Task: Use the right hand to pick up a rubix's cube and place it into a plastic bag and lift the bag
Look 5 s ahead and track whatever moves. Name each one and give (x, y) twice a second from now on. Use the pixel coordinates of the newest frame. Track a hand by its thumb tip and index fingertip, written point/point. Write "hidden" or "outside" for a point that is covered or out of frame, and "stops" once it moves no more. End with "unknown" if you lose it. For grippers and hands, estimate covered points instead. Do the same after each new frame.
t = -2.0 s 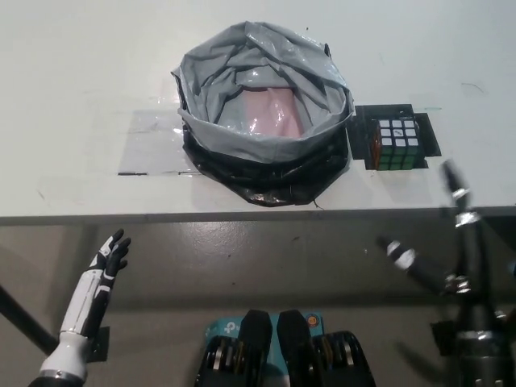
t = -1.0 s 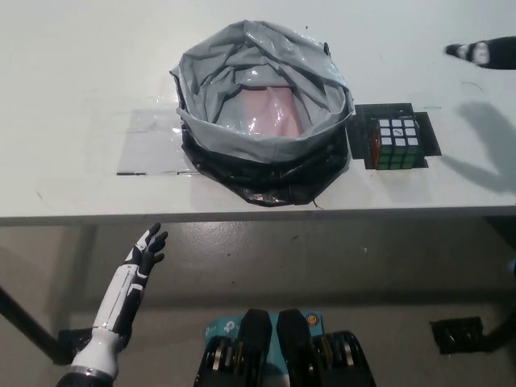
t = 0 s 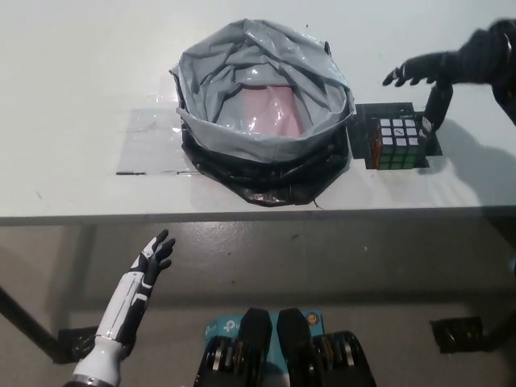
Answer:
Rubik's cube: (396, 144) (396, 144) (396, 144) (396, 144) (396, 144) (393, 144) (384, 132) (377, 104) hidden hidden (245, 2)
left hand: (142, 255)/(166, 231) (145, 254)/(170, 230) (147, 254)/(172, 230) (147, 254)/(172, 230) (145, 252)/(170, 229) (143, 252)/(168, 228) (142, 250)/(168, 227) (141, 243)/(167, 220) stops
right hand: (422, 139)/(384, 83) (425, 145)/(389, 90) (420, 166)/(389, 110) (409, 171)/(384, 116) (406, 176)/(383, 117) (404, 173)/(387, 118) (382, 152)/(384, 104) (375, 131)/(381, 77) outside outside (248, 15)/(244, 0)

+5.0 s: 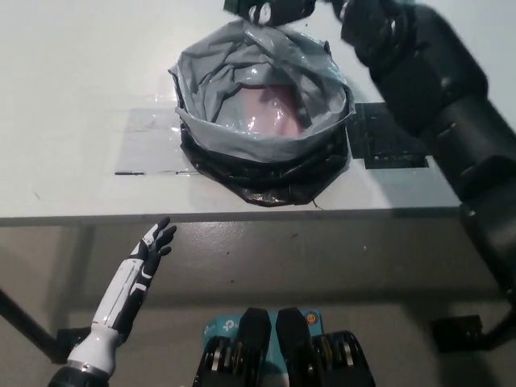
Rubik's cube: (245, 2) (256, 80) (257, 93) stops
black and grey plastic bag: (263, 113) (263, 113) (264, 110) (264, 110) (264, 110) (264, 110) (272, 110) stops
left hand: (142, 242)/(169, 219) (142, 238)/(169, 215) (146, 234)/(173, 211) stops
right hand: (248, 15)/(244, 0) (253, 93)/(248, 37) (260, 95)/(248, 29) (272, 56)/(267, 0) (289, 46)/(295, 0) (285, 111)/(290, 34) (306, 124)/(311, 56) (315, 94)/(322, 32) (309, 41)/(318, 0) (327, 77)/(339, 0) (331, 108)/(352, 38)

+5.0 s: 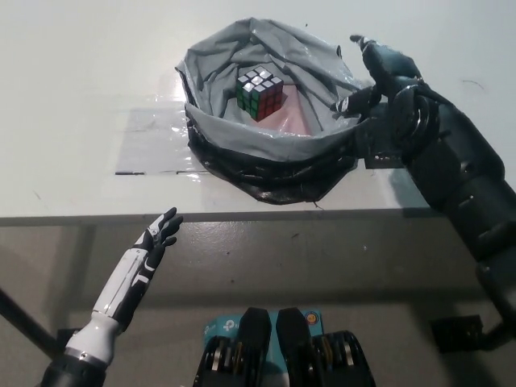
Rubik's cube: (260, 94) (260, 93) (261, 93) (262, 93) (276, 96) hidden hidden hidden hidden hidden hidden
black and grey plastic bag: (272, 110) (274, 109) (273, 107) (276, 95) (290, 65) (282, 16) (270, 0) (232, 0) (248, 10) (261, 15) (252, 31)
left hand: (148, 231)/(175, 209) (148, 231)/(175, 210) (148, 231)/(175, 209) (148, 230)/(175, 208) (148, 230)/(175, 208) (148, 231)/(175, 210) (148, 230)/(176, 208) (148, 222)/(177, 200) (151, 220)/(179, 198) (152, 213)/(181, 192) (153, 214)/(182, 193)
right hand: (331, 108)/(352, 38) (340, 118)/(362, 69) (348, 97)/(362, 73) (350, 61)/(363, 42) (361, 0)/(373, 0) outside outside outside outside outside outside

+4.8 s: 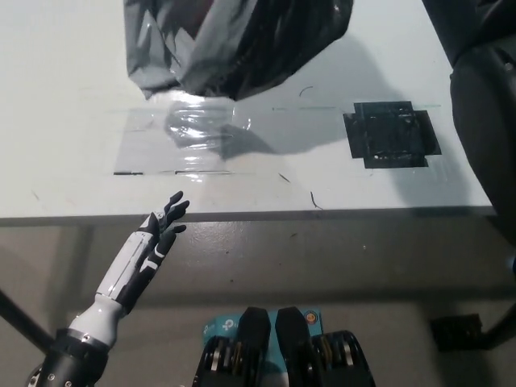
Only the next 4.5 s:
black and grey plastic bag: (238, 6) (272, 69) (282, 94) (294, 89) (294, 89) (294, 89) (299, 99) (308, 127) (312, 139) (312, 139)
left hand: (152, 213)/(181, 192) (155, 214)/(184, 193) (158, 215)/(187, 194) (159, 214)/(189, 193) (159, 214)/(188, 193) (158, 214)/(187, 193) (159, 208)/(187, 188) (155, 204)/(184, 184) (152, 210)/(180, 189) (148, 238)/(175, 217)
right hand: outside outside (248, 6)/(258, 0) outside outside outside (389, 79)/(418, 0) (365, 211)/(405, 126) (371, 257)/(429, 155) (374, 298)/(430, 197)

